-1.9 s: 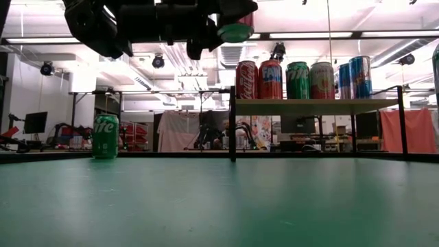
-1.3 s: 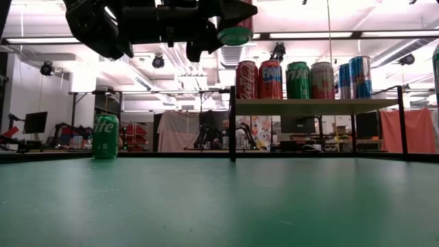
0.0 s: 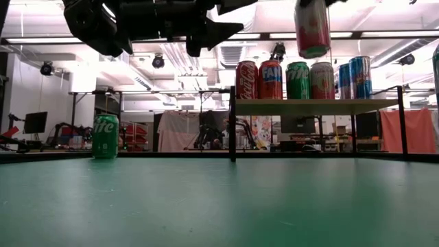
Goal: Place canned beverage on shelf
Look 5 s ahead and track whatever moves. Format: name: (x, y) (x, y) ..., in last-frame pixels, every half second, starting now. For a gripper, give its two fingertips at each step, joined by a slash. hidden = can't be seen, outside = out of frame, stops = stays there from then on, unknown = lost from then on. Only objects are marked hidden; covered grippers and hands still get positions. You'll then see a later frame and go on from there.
white and pink Spindrift can: (313, 28) (329, 60) (329, 67) (330, 71) (332, 74) stops
robot's left gripper: (240, 24)/outside outside outside outside stops
robot's right gripper: (302, 7)/(308, 17) (317, 42)/(327, 49) (317, 51)/(328, 56) (318, 57)/(332, 60) (319, 61)/(334, 64) (315, 58)/(333, 61) (306, 24)/(319, 36) (326, 48)/(330, 50) (335, 52)/(335, 53) (341, 53)/(341, 53) (323, 39)/(323, 39)

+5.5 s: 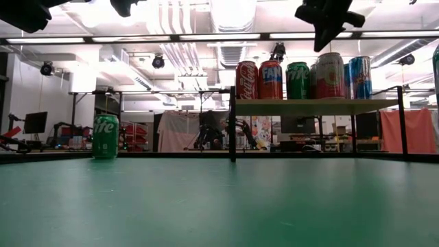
robot's left gripper: outside outside outside outside outside (179, 16)/outside (66, 24)/outside outside outside outside outside
robot's right gripper: (316, 52)/(317, 52) (322, 55)/(322, 55) (325, 56)/(325, 56) (325, 48)/(325, 48) (311, 13)/(311, 13) outside outside outside outside stops

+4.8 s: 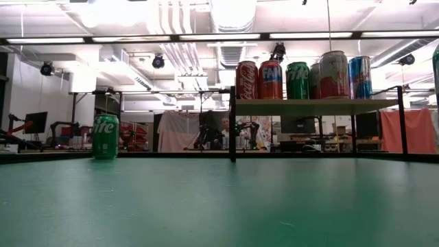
orange Fanta can: hidden hidden hidden hidden (21, 30) (110, 26) (135, 26) (159, 26) (175, 28) (202, 39) (249, 44)
robot's left gripper: outside outside outside outside outside outside (154, 2)/outside (170, 5)/outside outside outside outside
robot's right gripper: outside outside outside outside outside outside outside/(187, 4) outside/(170, 26) outside/(165, 27) (191, 23)/(202, 39) (242, 25)/(256, 38)

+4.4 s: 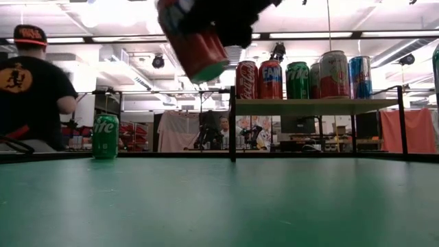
orange Fanta can: (193, 38) (240, 43) (277, 49) (277, 59) (278, 69) (277, 73) stops
robot's right gripper: (180, 21)/(191, 41) (231, 17)/(244, 32) (267, 44)/(284, 54) (268, 51)/(286, 59) (266, 64)/(285, 71) (265, 73)/(284, 78) (265, 75)/(286, 81) (264, 74)/(287, 80) (265, 65)/(288, 72) (264, 58)/(287, 66) (260, 41)/(282, 48)

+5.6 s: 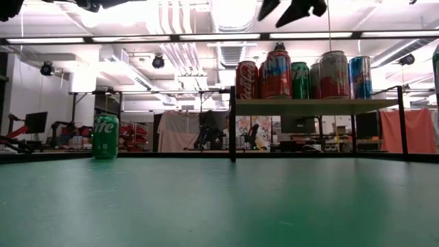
robot's right gripper: (259, 20)/(276, 26) (276, 30)/(277, 30) (272, 47)/(272, 47) (268, 53)/(268, 53) (268, 53)/(268, 53) (267, 53)/(267, 53) (268, 51)/(268, 51) (264, 36)/(264, 36) (281, 47)/(281, 47) (283, 49)/(283, 49) (276, 44)/(276, 44)

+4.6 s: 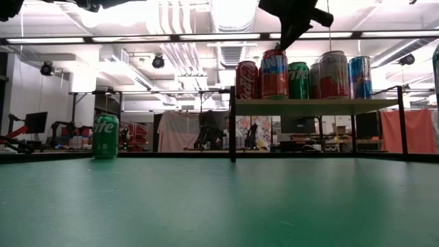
robot's right gripper: (283, 50)/(283, 50) (269, 42)/(269, 42) (261, 52)/(261, 52) (265, 52)/(266, 52) (269, 54)/(269, 54) (267, 53)/(267, 53) (266, 37)/(266, 37) (285, 53)/(285, 53) (285, 54)/(285, 54) (278, 52)/(278, 52) (277, 53)/(277, 53)

